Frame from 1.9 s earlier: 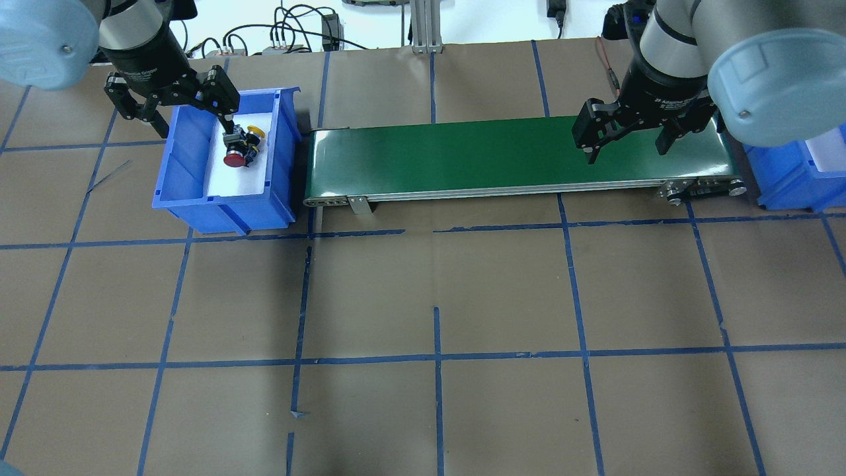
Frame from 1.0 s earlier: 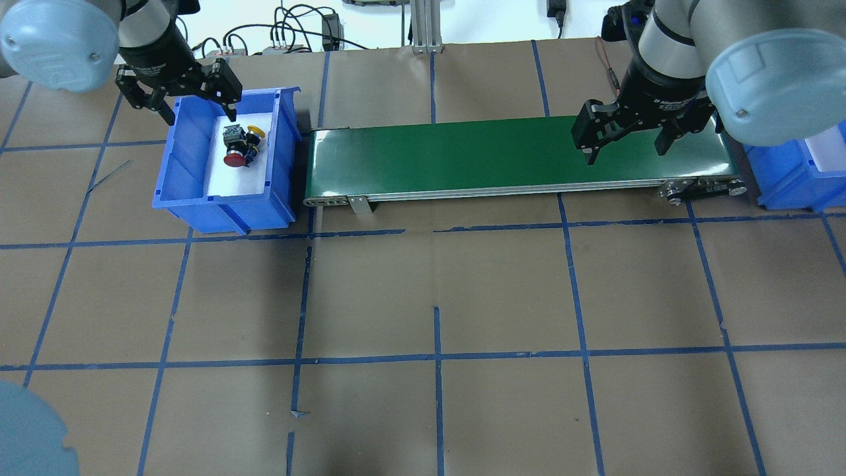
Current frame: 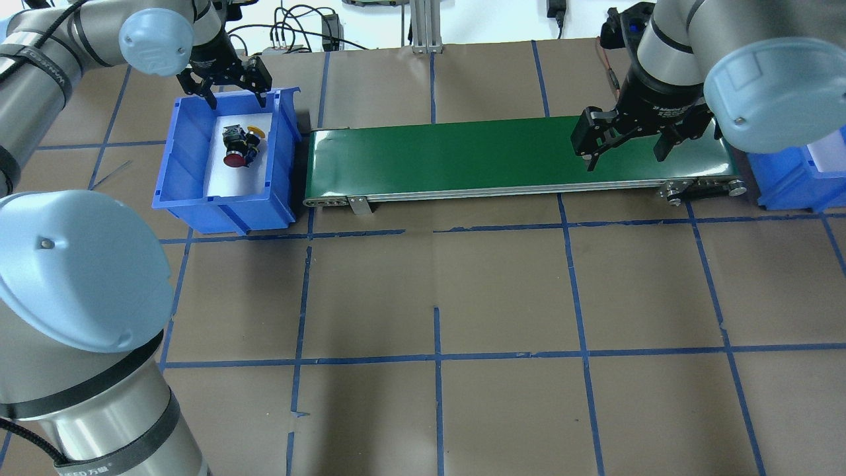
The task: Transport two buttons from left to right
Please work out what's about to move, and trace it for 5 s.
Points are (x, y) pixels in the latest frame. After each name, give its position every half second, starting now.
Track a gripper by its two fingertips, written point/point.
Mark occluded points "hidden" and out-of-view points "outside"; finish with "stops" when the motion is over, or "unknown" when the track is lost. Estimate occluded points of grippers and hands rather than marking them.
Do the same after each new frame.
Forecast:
red push button: (234, 145) (234, 145) (234, 145) (234, 145) (234, 145) (221, 133) (237, 123) (288, 120) (343, 125) (370, 139) (375, 138)
robot's left gripper: (216, 107)/(261, 105) (210, 123)/(255, 120) (205, 133)/(250, 131) (210, 141)/(254, 139) (220, 145)/(254, 143) (219, 130)/(239, 130) (196, 107)/(219, 106) (270, 101)/(294, 98) (334, 120)/(355, 118) (348, 131)/(384, 127) (310, 115)/(358, 111)

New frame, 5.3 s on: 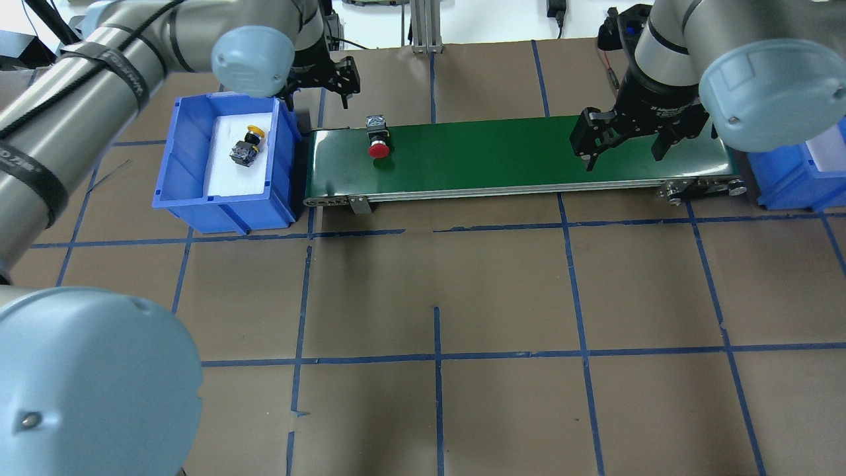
red push button: (378, 138) (386, 138) (392, 137) (401, 136) (404, 136) (413, 135) (421, 135) (428, 135) (435, 135) (443, 134) (450, 134)
yellow push button: (247, 147) (247, 147) (247, 147) (247, 147) (247, 147) (247, 147) (247, 147) (247, 147) (247, 147) (247, 147) (242, 129)
robot's left gripper: (255, 95)/(308, 93) (211, 92)/(263, 89) (216, 105)/(263, 100) (228, 116)/(272, 112) (228, 114)/(272, 113) (211, 116)/(254, 116) (218, 128)/(259, 127) (223, 135)/(262, 135) (226, 143)/(261, 142) (232, 149)/(264, 149) (237, 133)/(257, 133)

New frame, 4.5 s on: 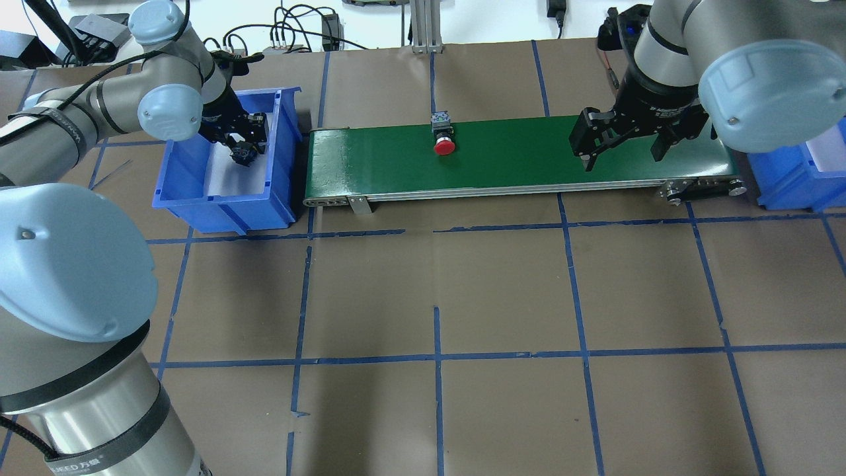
red push button: (443, 134) (450, 134) (457, 134) (464, 133) (472, 132) (479, 132) (486, 131) (493, 131) (500, 130) (507, 129) (515, 129)
yellow push button: (247, 147) (242, 129) (223, 106) (241, 86) (299, 98) (328, 117) (340, 134) (348, 143) (355, 142) (362, 141) (369, 141)
robot's left gripper: (233, 149)/(263, 149) (237, 132)/(256, 132) (216, 107)/(237, 107) (226, 83)/(251, 82) (294, 95)/(317, 94) (327, 121)/(349, 121) (334, 132)/(355, 131) (321, 127)/(358, 126) (286, 118)/(335, 119) (229, 112)/(285, 110) (185, 124)/(246, 115)
robot's right gripper: (588, 166)/(651, 158) (588, 166)/(651, 158) (587, 162)/(650, 154) (588, 156)/(653, 147) (590, 142)/(656, 133) (587, 141)/(652, 133) (556, 136)/(613, 131) (502, 124)/(553, 120) (486, 116)/(532, 111) (481, 114)/(526, 108) (490, 118)/(521, 113)

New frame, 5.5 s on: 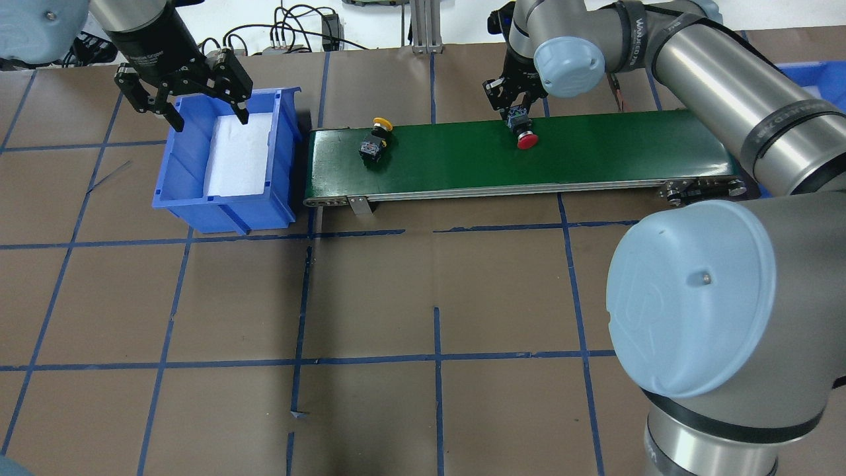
red push button: (522, 128) (616, 118) (710, 108) (836, 110) hidden hidden hidden (839, 148) (834, 153) (830, 158) (825, 162)
yellow push button: (375, 140) (382, 140) (389, 139) (396, 139) (403, 138) (409, 138) (417, 138) (424, 137) (431, 136) (438, 136) (445, 136)
robot's right gripper: (504, 117)/(522, 113) (565, 98)/(584, 92) (676, 91)/(695, 84) (809, 104)/(826, 95) outside (842, 133)/outside (830, 138)/(845, 130) (818, 143)/(834, 135) (812, 144)/(827, 136) (799, 145)/(828, 132) (816, 125)/outside

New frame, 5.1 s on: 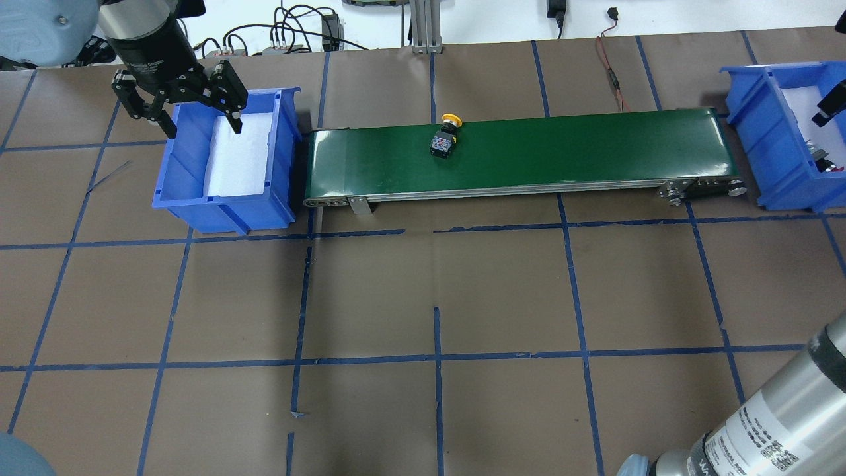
yellow push button: (446, 136) (452, 135) (459, 135) (467, 135) (473, 134) (478, 134) (484, 134) (492, 133) (500, 132) (506, 132) (511, 132)
robot's right gripper: (820, 120)/outside (806, 75)/(841, 54) (688, 66)/(732, 52) (613, 86)/(667, 86) (561, 91)/(614, 91) (520, 105)/(570, 109) (493, 112)/(541, 118) (489, 114)/(535, 119) (488, 120)/(534, 124) (488, 126)/(531, 130) (494, 135)/(525, 138)

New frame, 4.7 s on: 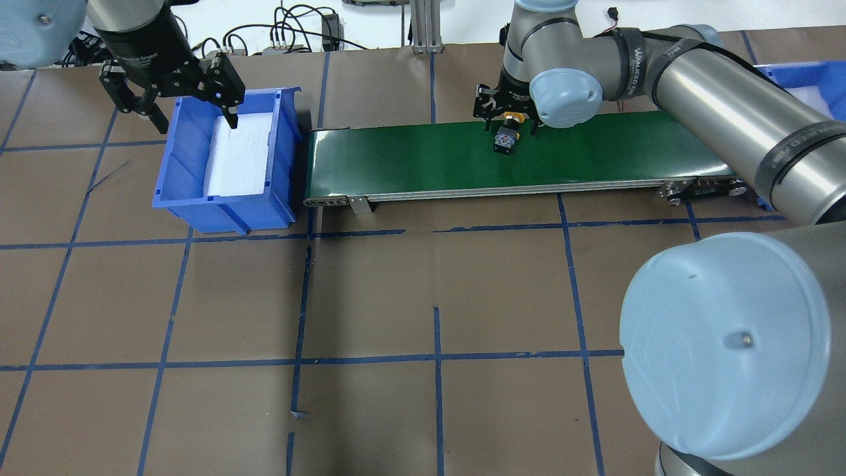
yellow push button: (508, 132) (512, 133) (535, 126) (602, 107) (680, 93) (775, 78) (837, 82) (818, 101) (811, 105) (805, 103) (804, 103)
robot's right gripper: (489, 128)/(530, 133) (496, 138)/(525, 139) (514, 133)/(535, 133) (587, 114)/(609, 111) (674, 96)/(696, 91) (794, 85)/(814, 75) (831, 98)/outside (813, 111)/(830, 102) (804, 115)/(819, 106) (796, 112)/(811, 103) (793, 114)/(808, 105)

